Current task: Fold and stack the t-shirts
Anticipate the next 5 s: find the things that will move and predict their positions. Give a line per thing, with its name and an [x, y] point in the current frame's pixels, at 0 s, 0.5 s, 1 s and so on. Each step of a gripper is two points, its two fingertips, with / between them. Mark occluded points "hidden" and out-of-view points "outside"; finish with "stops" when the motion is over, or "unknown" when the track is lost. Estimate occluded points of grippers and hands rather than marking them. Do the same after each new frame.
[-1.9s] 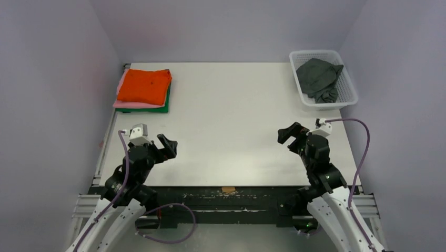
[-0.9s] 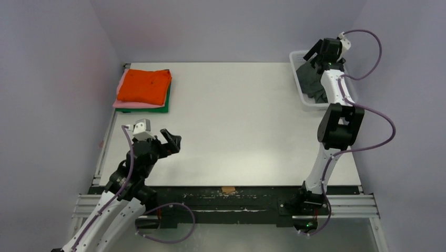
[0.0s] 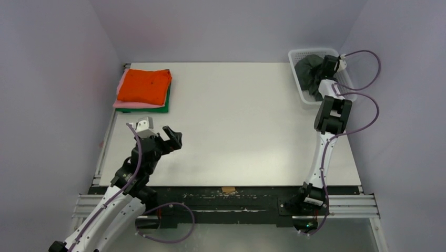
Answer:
dark grey t-shirt: [314, 76] [309, 63] [231, 47] [219, 125] [218, 134] [218, 134] [220, 134] [222, 134] [220, 131] [221, 130] [224, 128]
robot's left gripper: [161, 139]/[180, 134] [162, 141]/[179, 136] [162, 148]/[179, 142] [152, 160]/[169, 151] [165, 160]/[182, 151] [178, 153]/[189, 145] [184, 145]/[184, 145] [174, 136]/[174, 136] [138, 117]/[138, 117] [141, 106]/[141, 106] [169, 92]/[186, 86]
robot's right gripper: [313, 67]/[313, 67] [302, 51]/[302, 51] [239, 35]/[239, 35] [258, 118]/[275, 121] [255, 134]/[274, 135] [260, 135]/[279, 139] [256, 118]/[273, 121] [265, 121]/[265, 121] [297, 92]/[297, 92] [300, 94]/[300, 94] [275, 104]/[290, 109]

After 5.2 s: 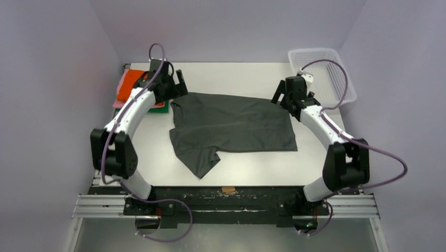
dark grey t-shirt: [227, 127] [227, 127] [227, 127] [227, 127] [226, 129] [226, 129] [223, 125] [221, 124] [228, 135] [242, 149] [235, 146]
robot's left gripper: [168, 99]/[186, 93] [183, 164]/[202, 164] [193, 174]/[205, 175] [200, 170]/[200, 170] [182, 166]/[182, 166] [181, 168]/[181, 168] [177, 160]/[177, 160] [155, 119]/[155, 119] [113, 92]/[113, 92] [166, 69]/[166, 69] [180, 83]/[197, 89]
robot's right gripper: [278, 99]/[295, 106] [284, 121]/[301, 131] [283, 124]/[300, 134] [285, 128]/[302, 139] [286, 145]/[300, 155] [283, 154]/[288, 158] [282, 148]/[282, 148] [310, 104]/[310, 104] [360, 92]/[360, 92] [316, 87]/[316, 87] [283, 87]/[295, 93]

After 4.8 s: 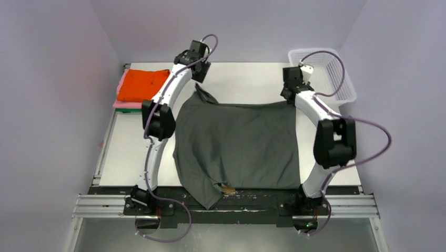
dark grey t-shirt: [235, 146] [235, 146] [235, 146] [236, 145] [236, 145] [236, 145] [235, 139] [232, 125] stops
robot's left gripper: [187, 75]/[198, 79] [182, 77]/[201, 78] [204, 104]/[218, 97] [214, 94]/[226, 86] [210, 92]/[224, 84] [189, 137]/[207, 132] [190, 131]/[207, 124] [186, 111]/[202, 104] [180, 109]/[197, 102] [189, 151]/[206, 145] [175, 155]/[193, 148]
robot's right gripper: [289, 93]/[296, 96] [282, 89]/[297, 97] [272, 110]/[288, 118] [270, 110]/[287, 118] [272, 112]/[288, 120] [269, 127]/[286, 134] [265, 124]/[281, 131] [260, 105]/[275, 113] [266, 104]/[282, 112] [265, 134]/[281, 142] [268, 135]/[283, 145]

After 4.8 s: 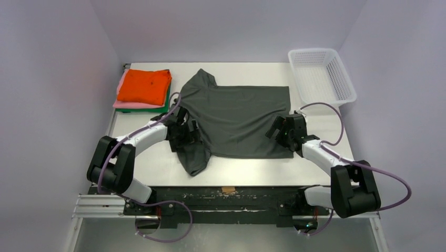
robot's left gripper: [185, 151]/[202, 144] [173, 154]/[191, 147] [183, 178]/[194, 175] [192, 173]/[192, 173] [185, 184]/[185, 184] [186, 184]/[186, 184] [185, 184]/[185, 184] [185, 182]/[185, 182] [188, 178]/[188, 178] [195, 142]/[195, 142] [188, 116]/[188, 116]
robot's right gripper: [267, 134]/[282, 143] [273, 138]/[289, 148] [282, 139]/[297, 151] [283, 144]/[298, 155] [283, 152]/[291, 159] [286, 158]/[292, 164] [286, 166]/[291, 170] [282, 166]/[288, 170] [287, 167]/[287, 167] [283, 146]/[283, 146] [285, 127]/[285, 127]

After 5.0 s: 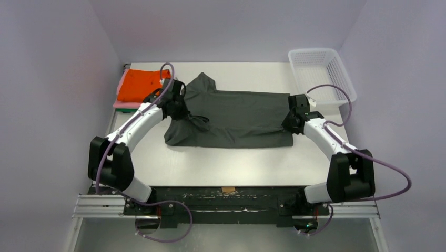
dark grey t-shirt: [229, 117] [229, 116] [229, 116] [229, 124] [229, 136] [229, 147] stops
robot's left gripper: [188, 117]/[188, 117] [179, 104]/[196, 97] [185, 126]/[202, 119] [188, 130]/[203, 122] [191, 154]/[207, 147] [180, 166]/[197, 158] [180, 129]/[198, 122] [195, 97]/[210, 94] [203, 103]/[206, 102] [202, 109]/[202, 109] [202, 111]/[202, 111]
robot's right gripper: [285, 127]/[285, 127] [281, 113]/[293, 121] [260, 121]/[276, 127] [256, 126]/[271, 132] [262, 145]/[277, 151] [266, 156]/[282, 163] [269, 133]/[286, 141] [268, 131]/[285, 139] [268, 131]/[285, 138] [278, 126]/[295, 135] [282, 114]/[294, 120]

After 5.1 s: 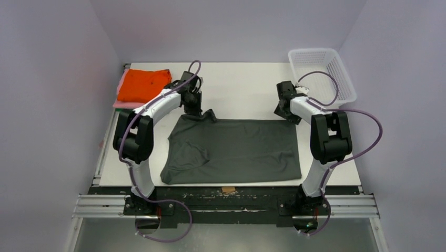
dark grey t-shirt: [230, 150] [230, 150] [231, 150] [231, 151] [231, 151] [231, 152] [231, 152] [231, 153] [232, 154] [232, 157] [232, 160]
robot's left gripper: [201, 115]/[201, 115] [199, 118]/[199, 118] [197, 119]/[197, 119] [195, 119]/[195, 119] [192, 122]/[192, 122] [192, 124]/[192, 124] [192, 124]/[192, 124] [192, 125]/[192, 125] [188, 131]/[188, 131] [184, 143]/[184, 143] [182, 169]/[187, 168]
robot's right gripper: [283, 115]/[295, 121] [286, 119]/[294, 124] [285, 114]/[294, 118] [289, 118]/[290, 118] [291, 115]/[291, 115] [286, 115]/[293, 119] [290, 120]/[297, 123] [292, 122]/[292, 122] [295, 121]/[295, 121] [295, 127]/[295, 127] [295, 141]/[304, 145]

